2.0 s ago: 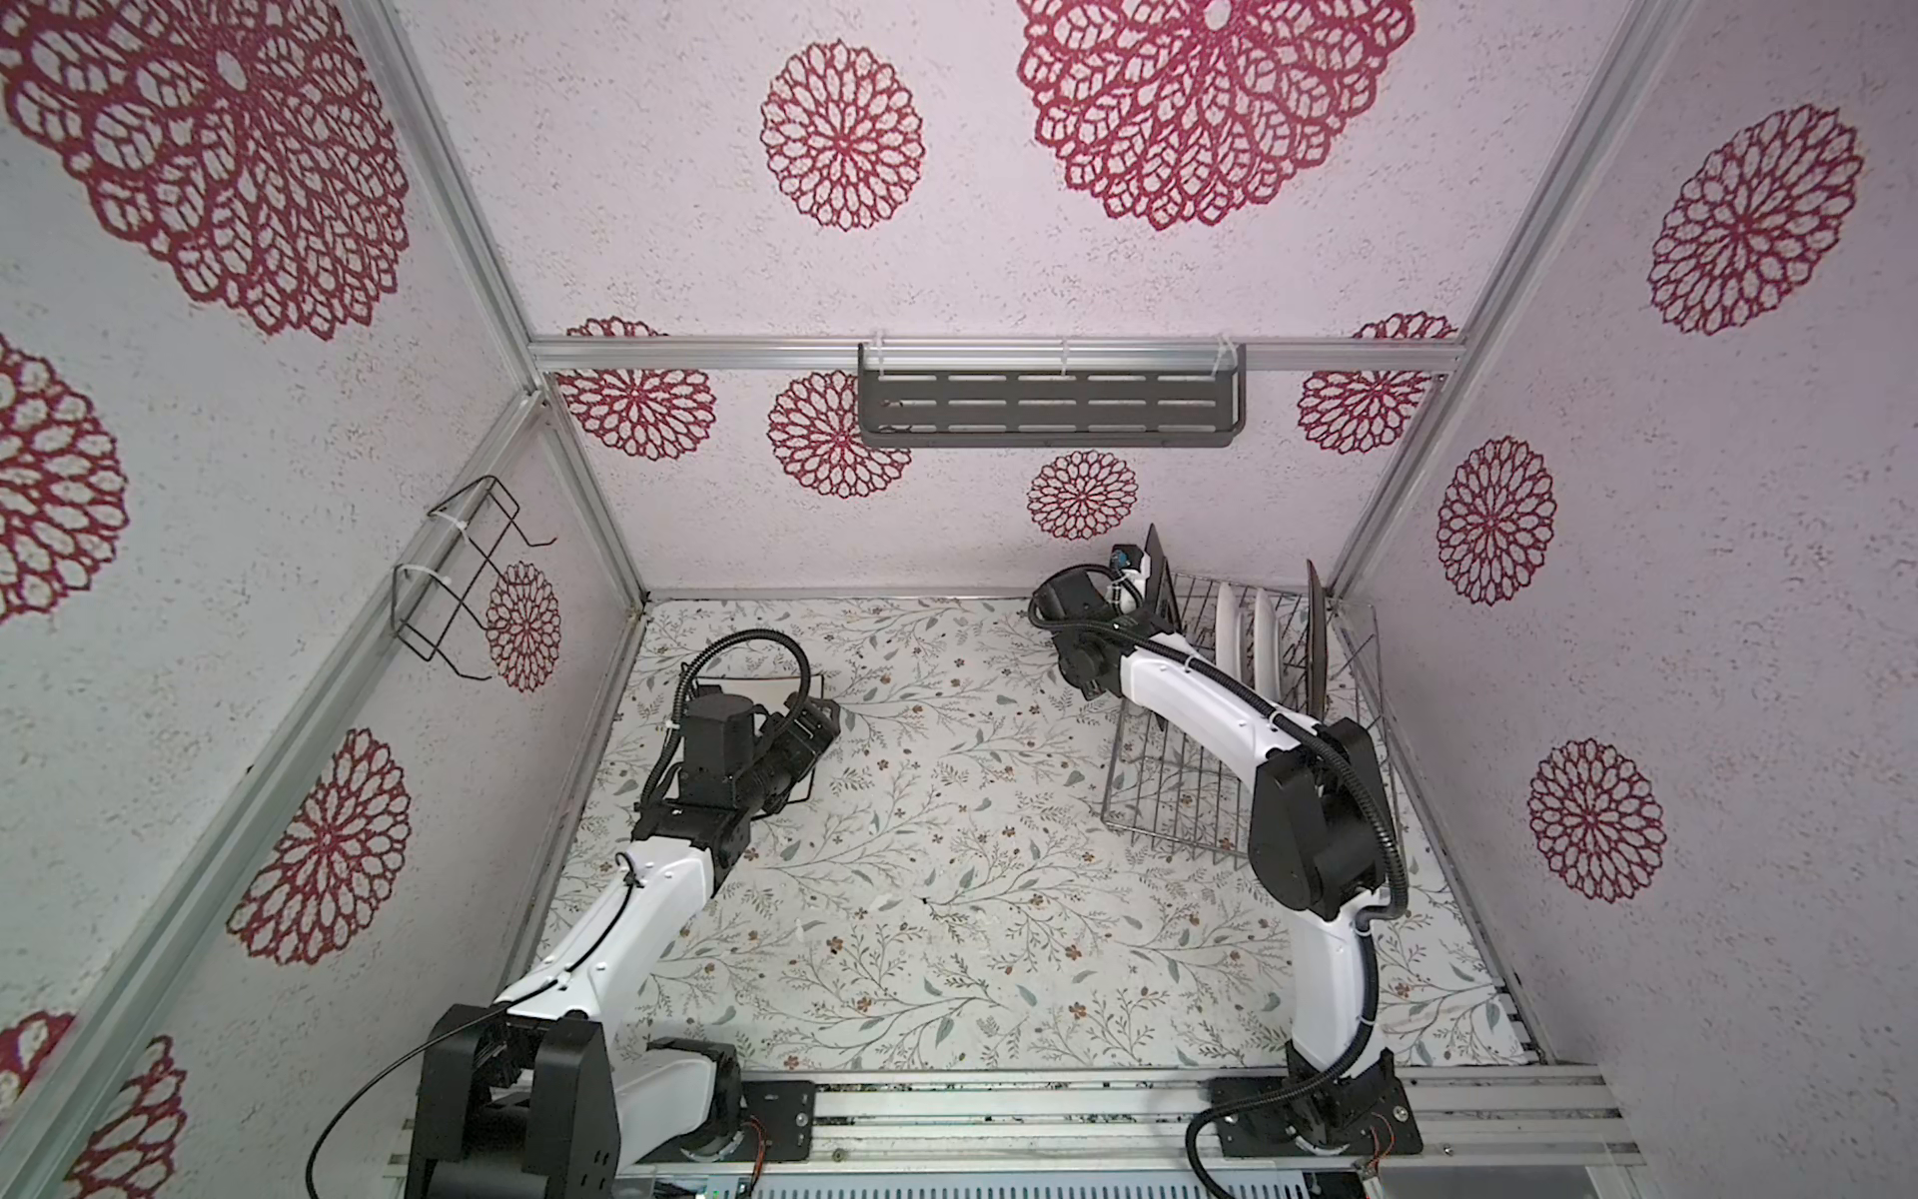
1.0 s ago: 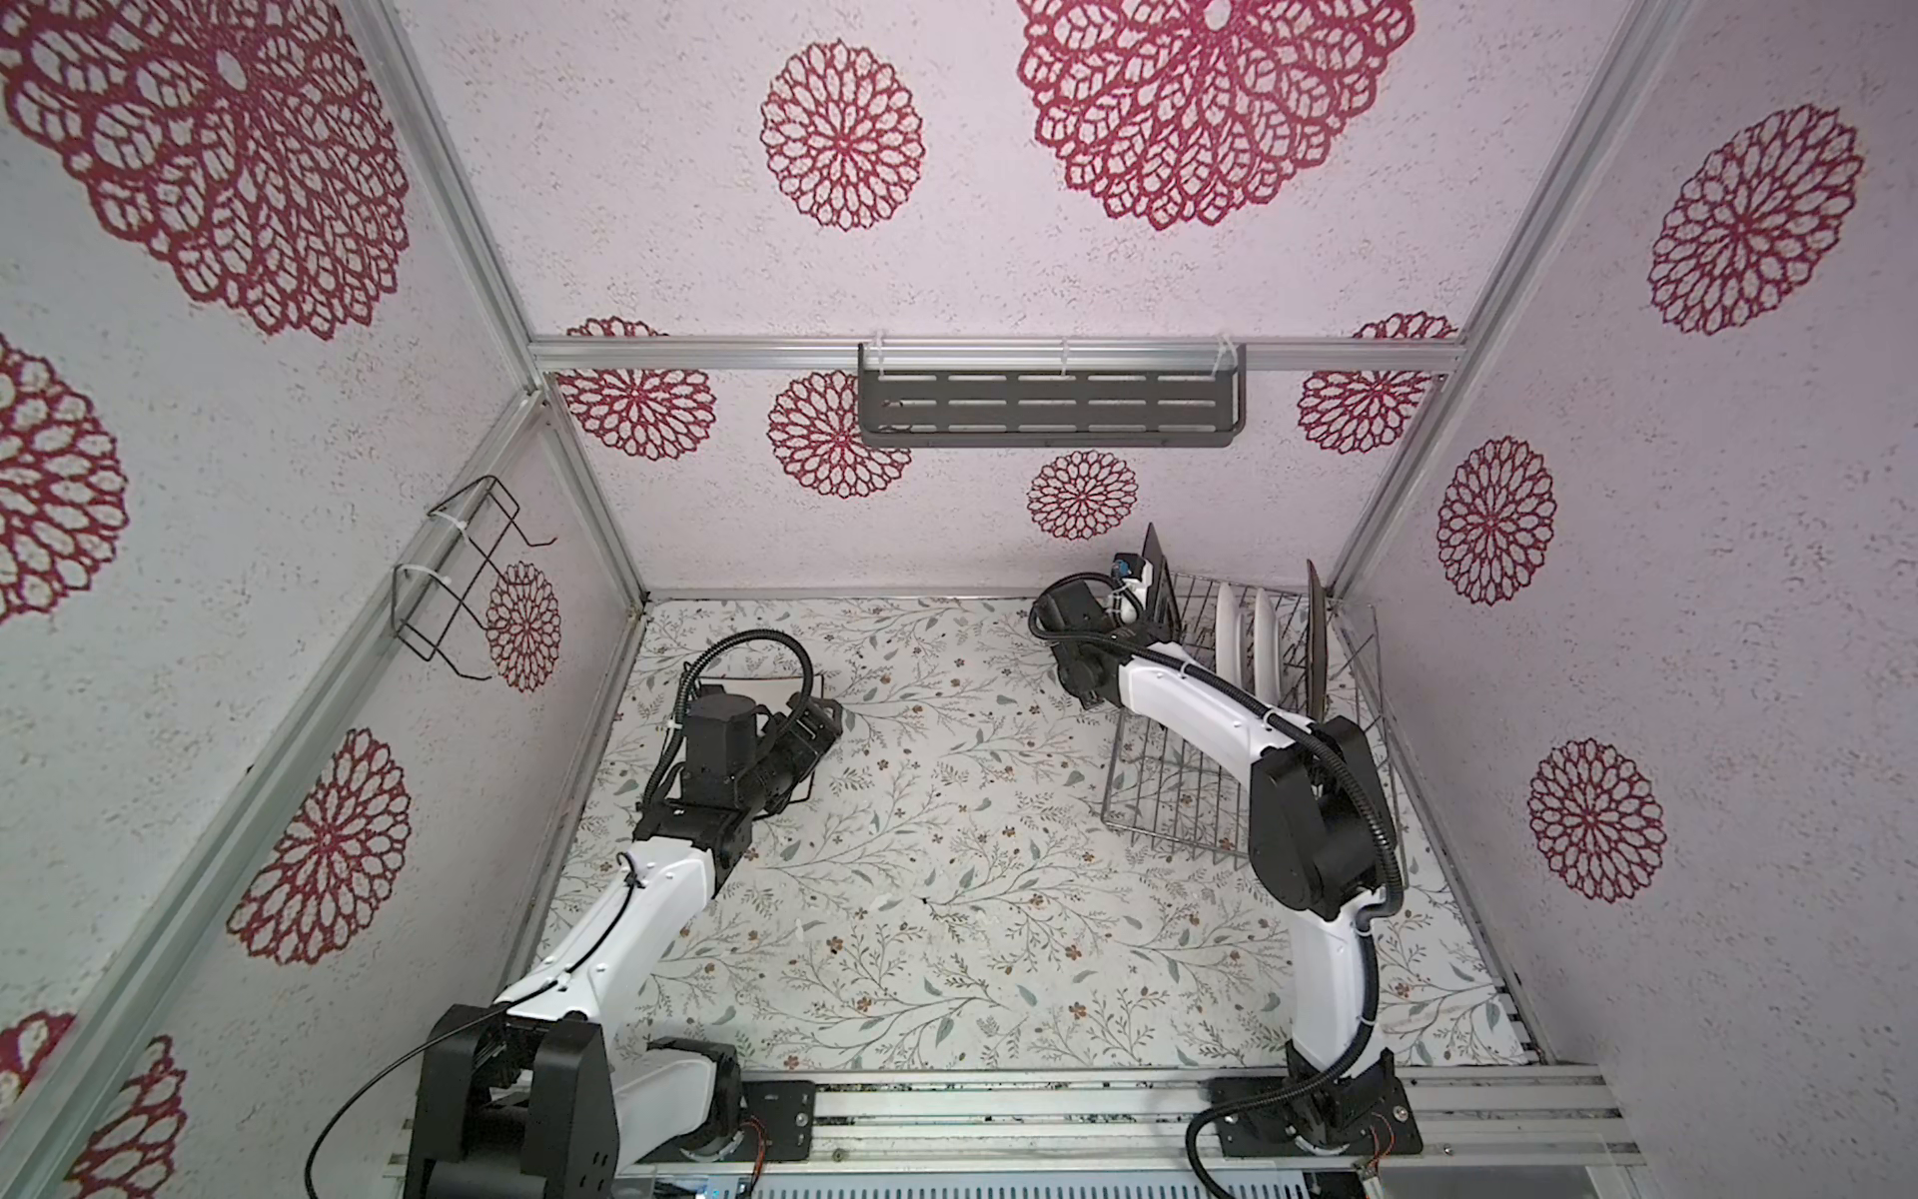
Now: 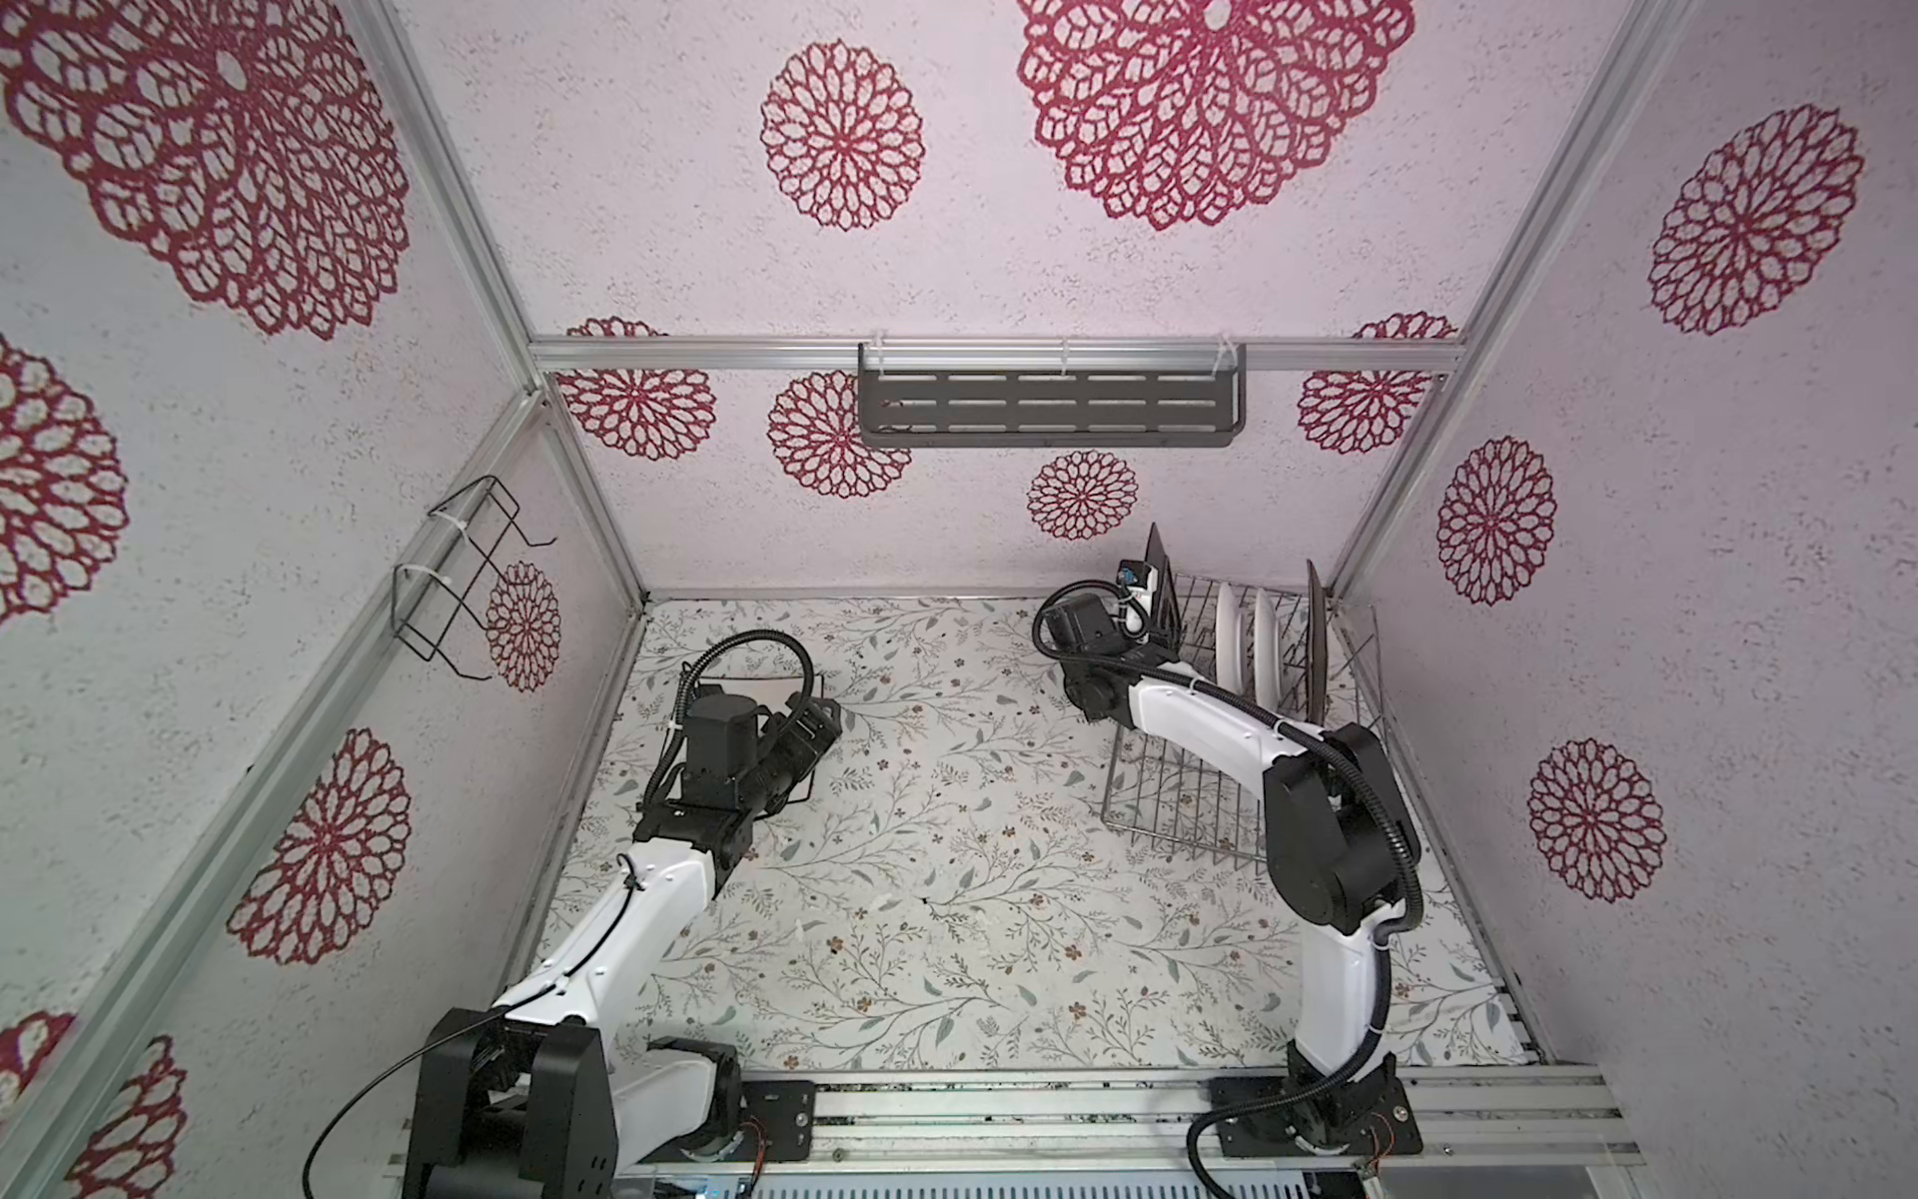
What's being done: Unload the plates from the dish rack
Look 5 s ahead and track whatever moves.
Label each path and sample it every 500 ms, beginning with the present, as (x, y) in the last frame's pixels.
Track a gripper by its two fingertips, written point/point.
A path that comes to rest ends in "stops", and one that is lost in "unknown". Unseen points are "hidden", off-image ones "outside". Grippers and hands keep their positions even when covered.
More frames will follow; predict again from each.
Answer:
square floral plate: (1163, 623) (1163, 623) (1169, 620) (1171, 624) (1174, 628) hidden hidden (1172, 656) (1166, 665) (1118, 653) (1073, 695)
robot's left gripper: (798, 758)/(838, 706) (798, 757)/(837, 705) (797, 759)/(837, 707) (796, 760)/(836, 707) (797, 760)/(837, 707) (801, 760)/(842, 708) (808, 750)/(849, 699) (813, 738)/(856, 688) (815, 731)/(858, 681) stops
robot's right gripper: (1156, 632)/(1165, 633) (1158, 626)/(1167, 627) (1167, 606)/(1176, 607) (1167, 600)/(1175, 601) (1174, 590)/(1182, 590) (1178, 584)/(1186, 584) (1186, 590)/(1195, 591) (1202, 596)/(1212, 597) (1208, 602)/(1218, 603) (1173, 595)/(1181, 597) (1137, 652)/(1142, 655)

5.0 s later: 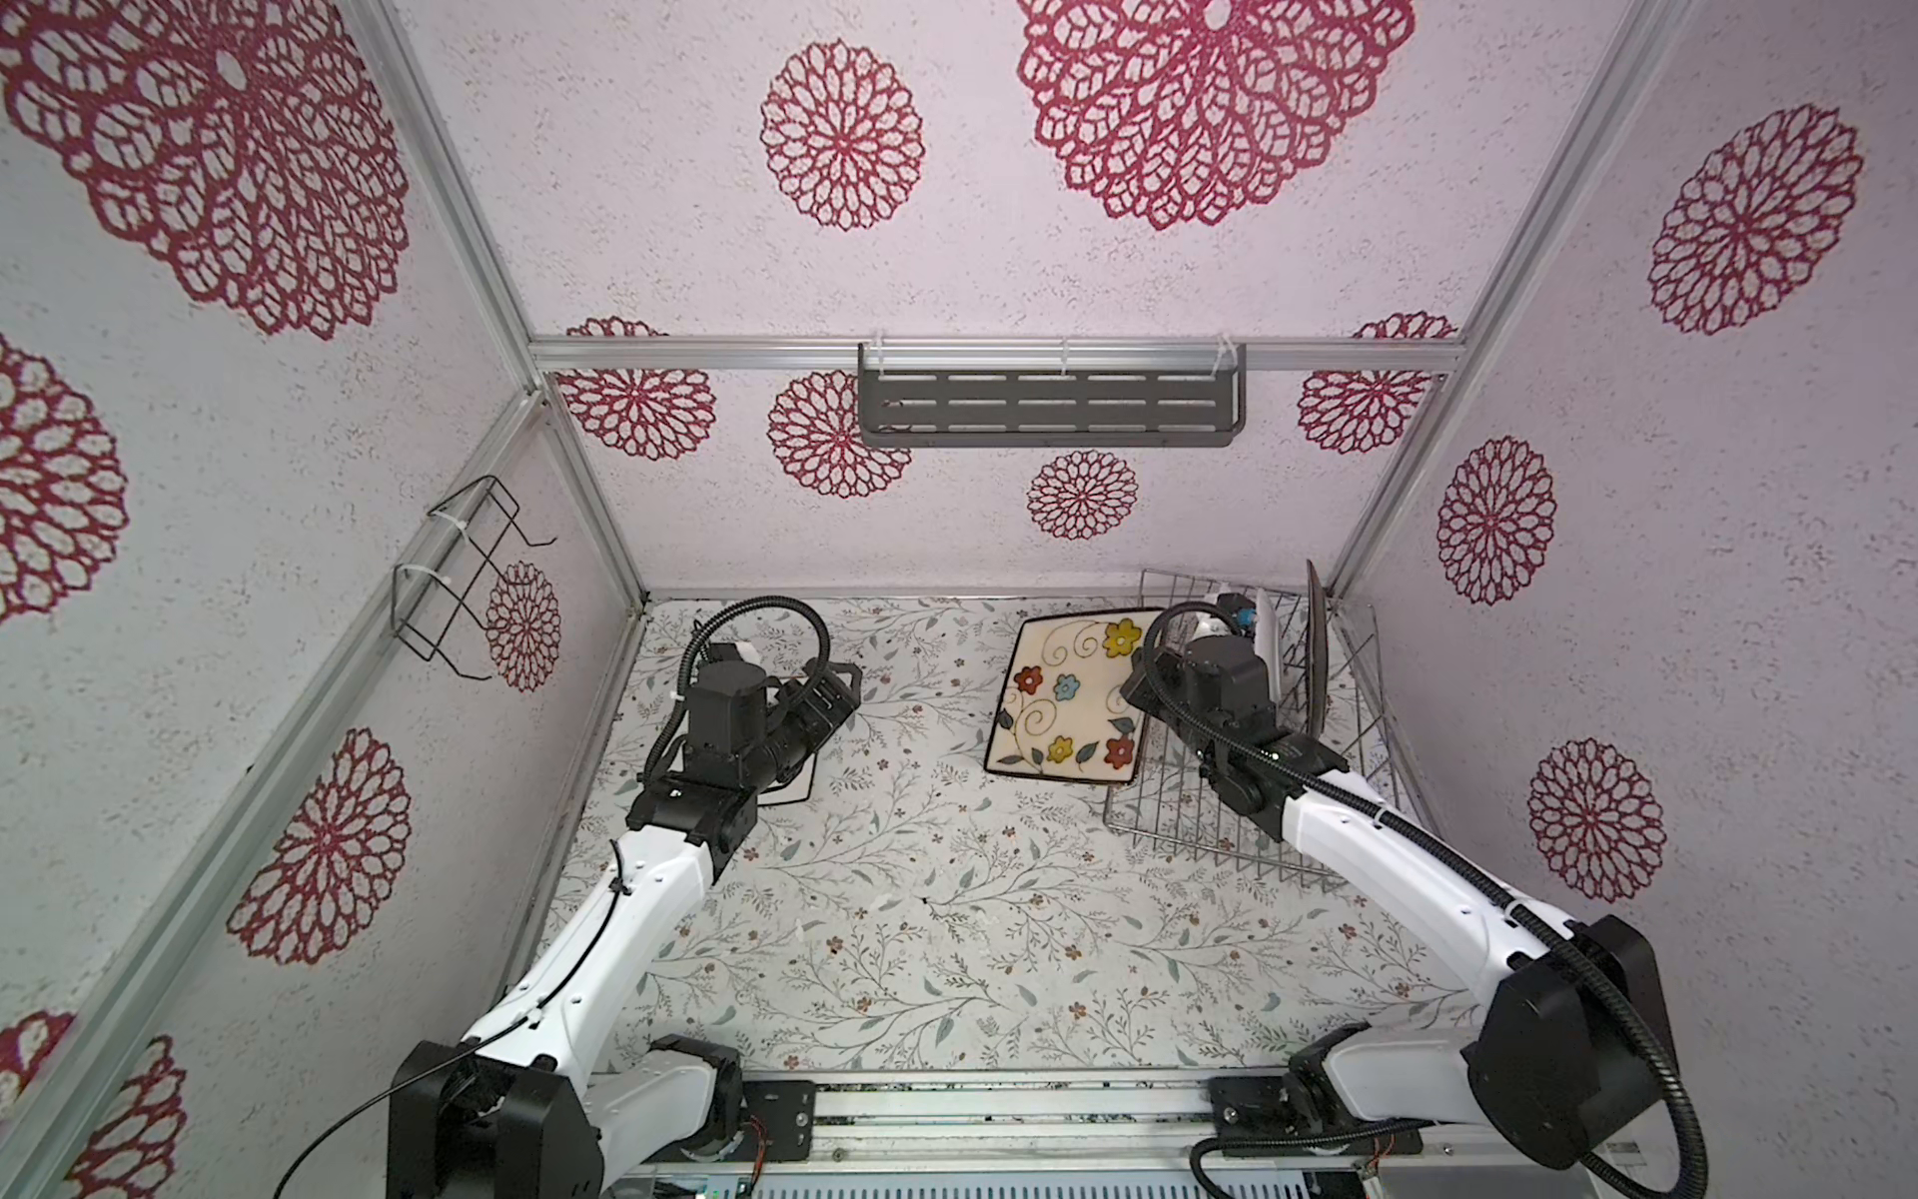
square floral plate: (1073, 695) (1071, 681) (1058, 662) (1047, 650) (1036, 650) (1030, 646) (1028, 640) (1024, 642) (1016, 648) (982, 649) (907, 653)
robot's left gripper: (817, 722)/(860, 671) (828, 713)/(864, 660) (893, 729)/(923, 677) (931, 722)/(956, 672) (958, 693)/(974, 655) (974, 687)/(983, 661) (982, 681)/(986, 670) (983, 676)/(985, 670) (972, 681)/(974, 675) (940, 673)/(941, 667) (869, 688)/(870, 681)
robot's right gripper: (1137, 652)/(1142, 655) (1144, 650)/(1148, 654) (1131, 641)/(1134, 645) (1127, 639)/(1130, 643) (1108, 644)/(1110, 649) (1108, 642)/(1110, 646) (1108, 640)/(1109, 644) (1108, 643)/(1109, 647) (1101, 637)/(1107, 657) (1115, 613)/(1118, 646) (1122, 616)/(1128, 650)

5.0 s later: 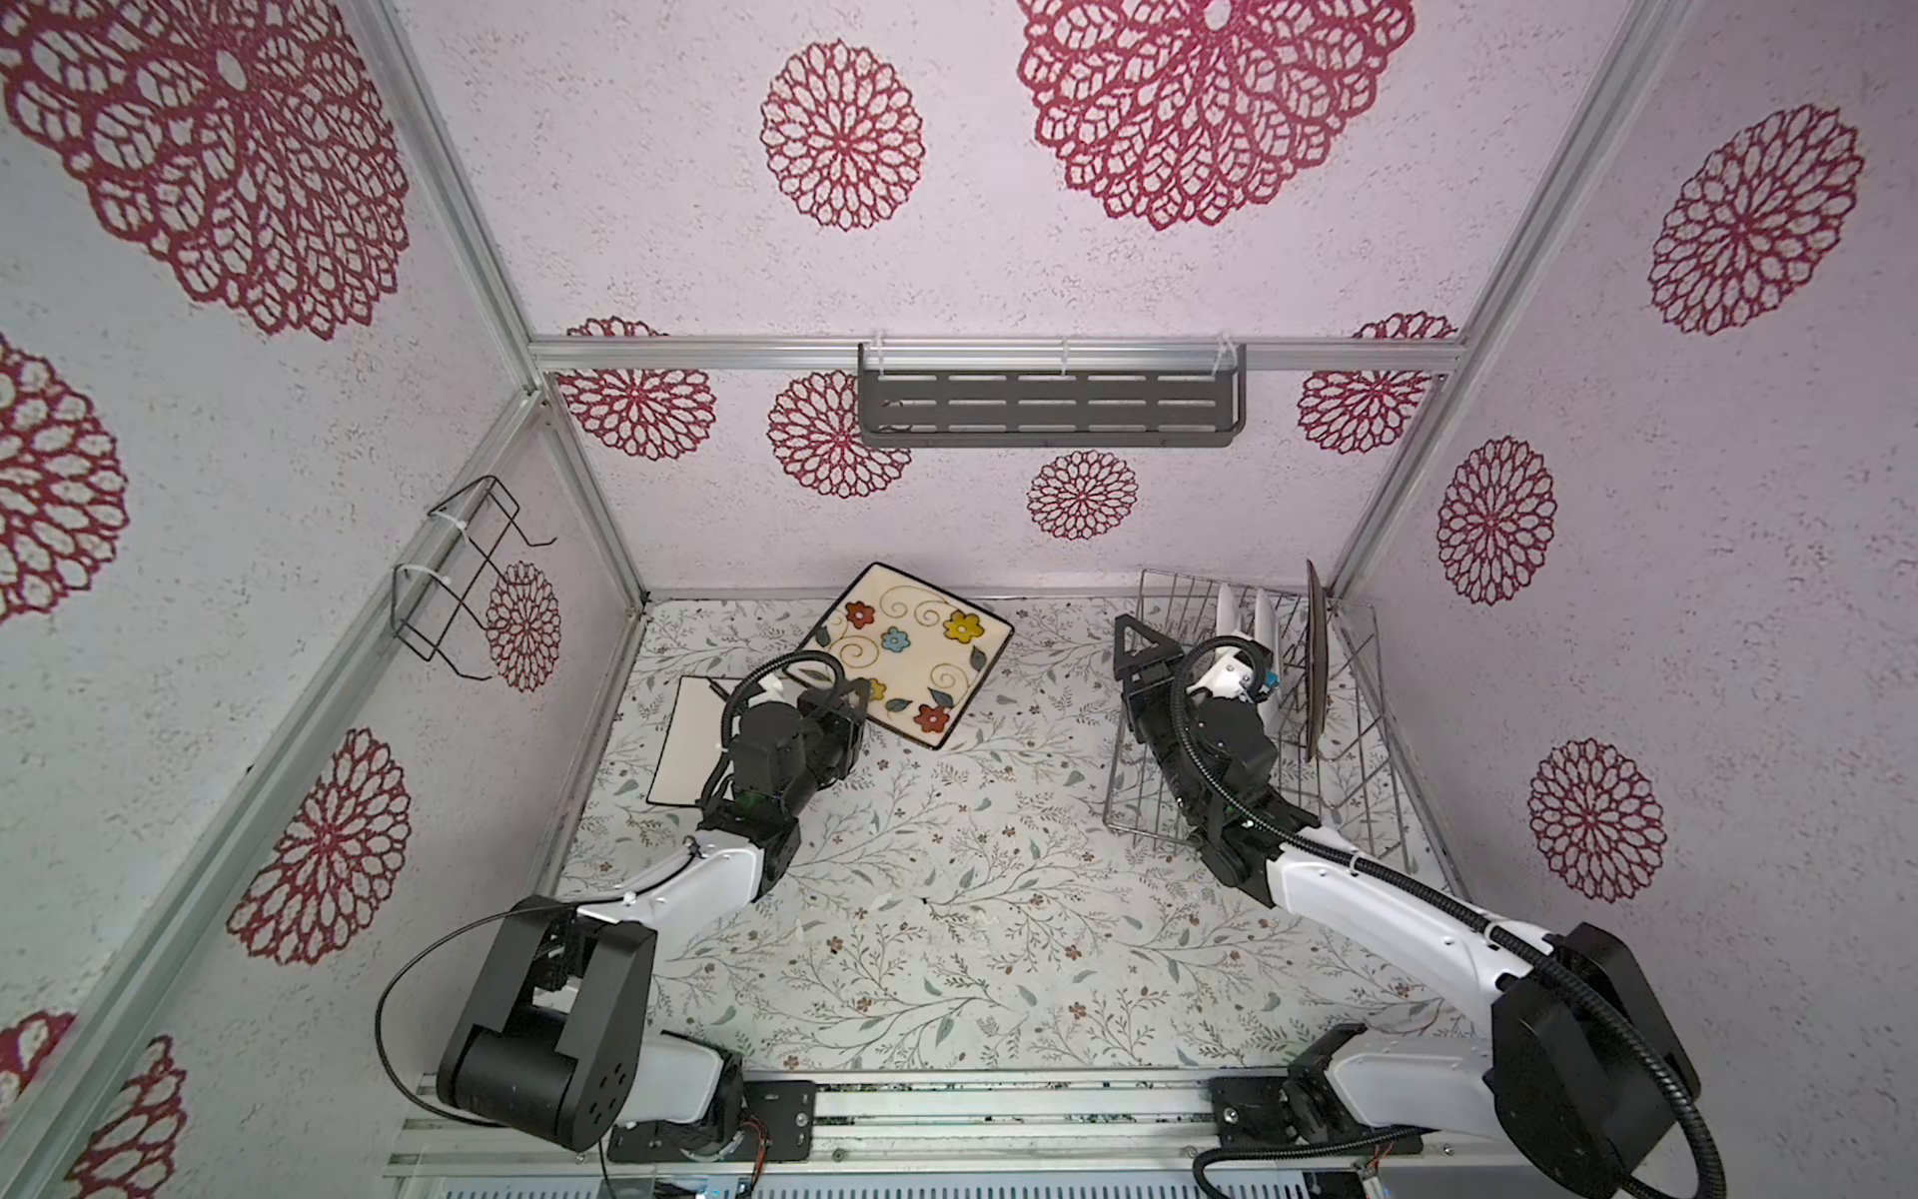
square floral plate: (902, 653) (788, 665) (725, 695) (725, 713) (728, 728) stops
robot's left gripper: (864, 688)/(865, 681) (760, 708)/(760, 700) (706, 740)/(705, 733) (701, 757)/(700, 749) (702, 768)/(701, 760) (700, 771)/(699, 762) (702, 776)/(702, 768) (703, 779)/(702, 771) (702, 780)/(700, 758) (702, 786)/(698, 743) (705, 794)/(702, 741)
robot's right gripper: (1120, 618)/(1127, 652) (1074, 640)/(1097, 670) (1031, 682)/(1060, 707) (986, 709)/(1020, 731) (979, 717)/(1014, 739) stops

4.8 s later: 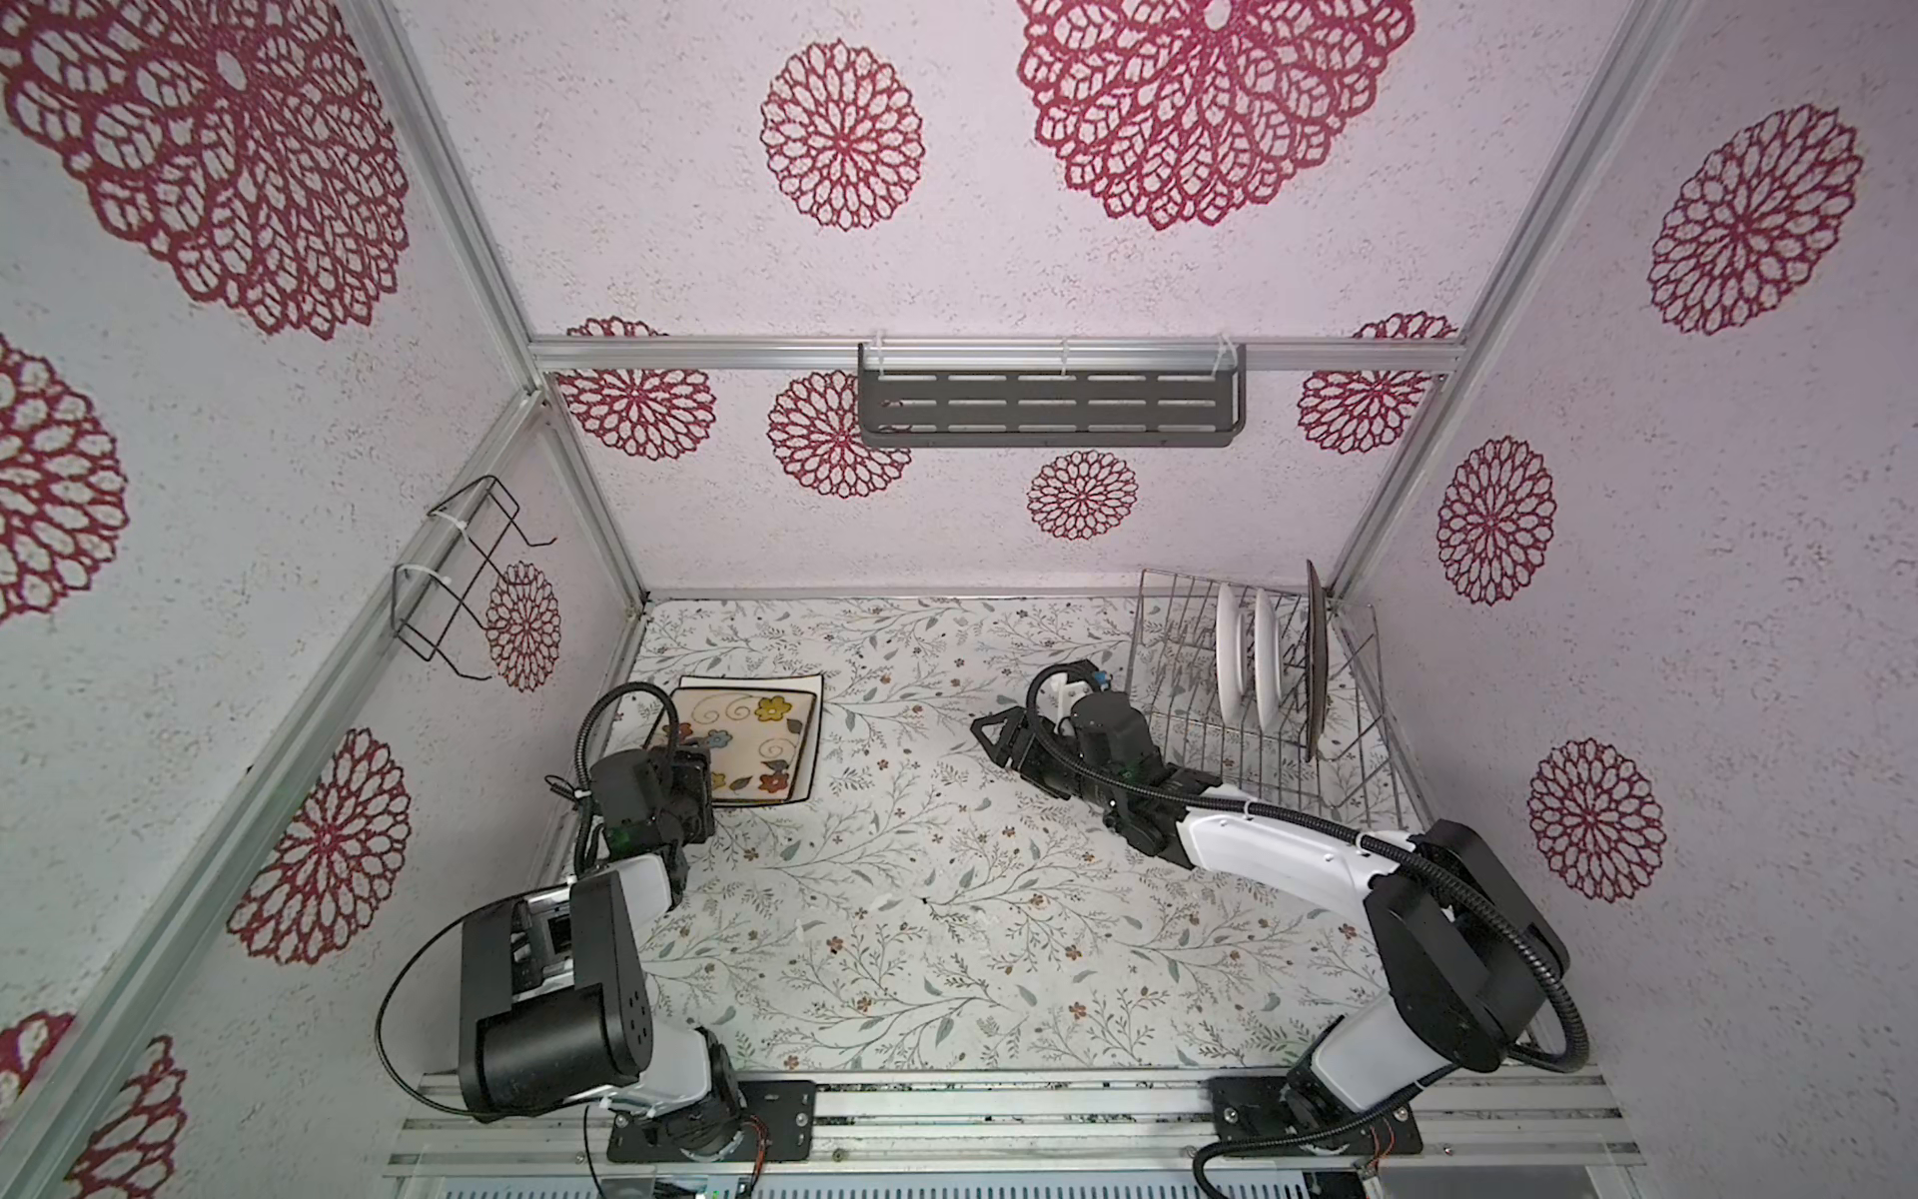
robot's left gripper: (704, 790)/(700, 740) (706, 788)/(707, 731) (711, 792)/(719, 724) (707, 800)/(720, 731) (713, 808)/(734, 739) (708, 812)/(733, 743) (712, 811)/(737, 742) (679, 785)/(715, 717) (643, 741)/(705, 696) (625, 742)/(690, 706) (641, 750)/(695, 707)
robot's right gripper: (973, 727)/(1007, 748) (972, 728)/(1006, 749) (972, 728)/(1006, 750) (971, 730)/(1006, 751) (971, 731)/(1006, 752) (971, 731)/(1006, 752) (971, 733)/(1006, 754) (977, 731)/(1011, 753) (1000, 712)/(1033, 735) (1018, 686)/(1049, 709) (1020, 685)/(1052, 708)

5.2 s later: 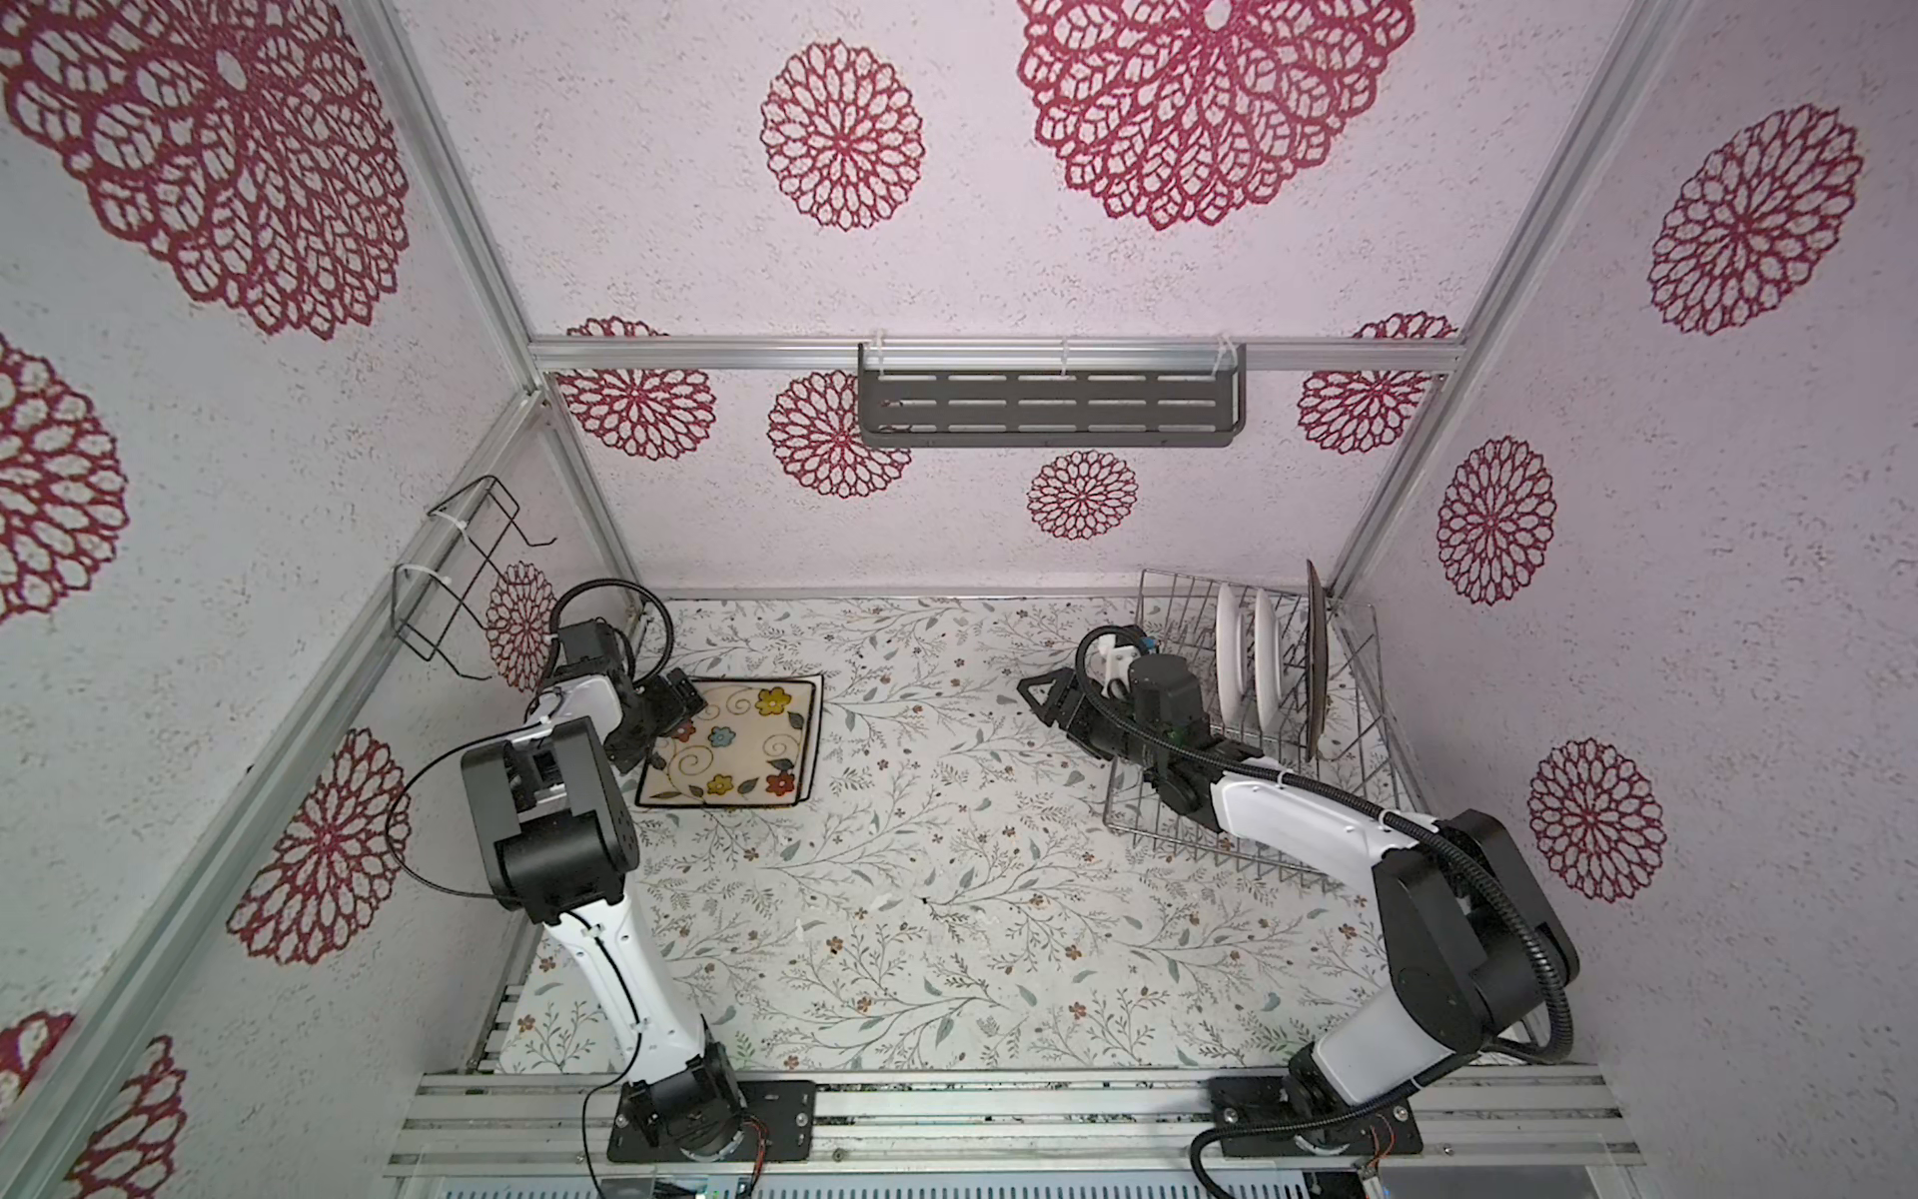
robot's left gripper: (650, 747)/(702, 702) (656, 741)/(705, 695) (641, 742)/(692, 695) (640, 702)/(700, 658) (783, 693)/(850, 661) (862, 720)/(925, 688) (868, 710)/(930, 677) stops
robot's right gripper: (1020, 685)/(1052, 708) (1021, 686)/(1053, 710) (1023, 686)/(1055, 710) (1045, 687)/(1082, 709) (1130, 686)/(1194, 705) (1262, 692)/(1342, 712) (1304, 685)/(1374, 699) (1295, 654)/(1355, 663) (1297, 660)/(1341, 665) stops

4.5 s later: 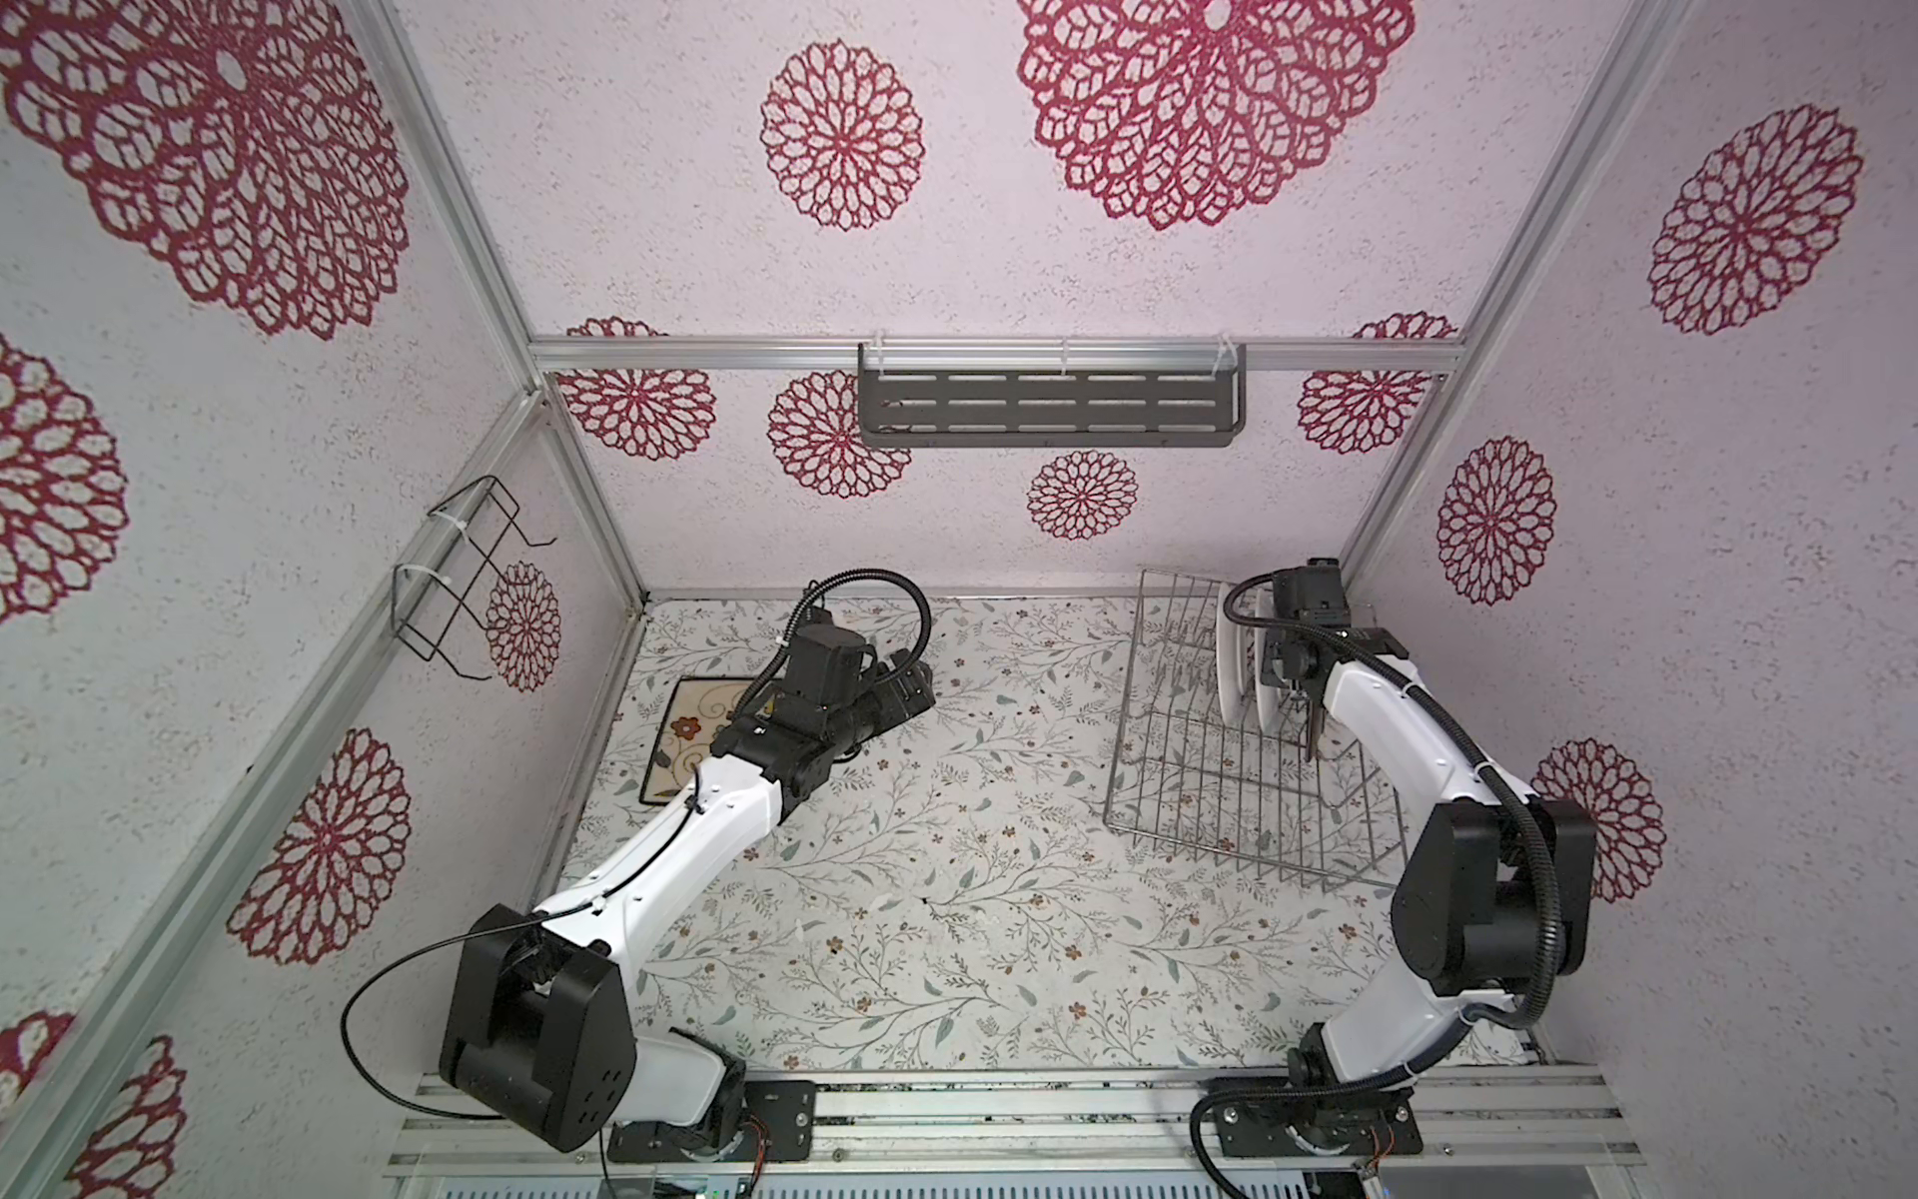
dark square plate: (1316, 659) (1316, 661) (1316, 662) (1314, 662) (1313, 662) hidden hidden hidden (1331, 594) (1278, 656) (1163, 689)
robot's right gripper: (1303, 661)/(1334, 664) (1310, 660)/(1333, 662) (1324, 661)/(1340, 662) (1329, 662)/(1341, 663) (1326, 660)/(1337, 660) (1328, 648)/(1338, 648) (1335, 630)/(1346, 629) (1350, 606)/(1361, 605) (1360, 573)/(1374, 574) (1349, 586)/(1360, 590) (1233, 646)/(1239, 651)

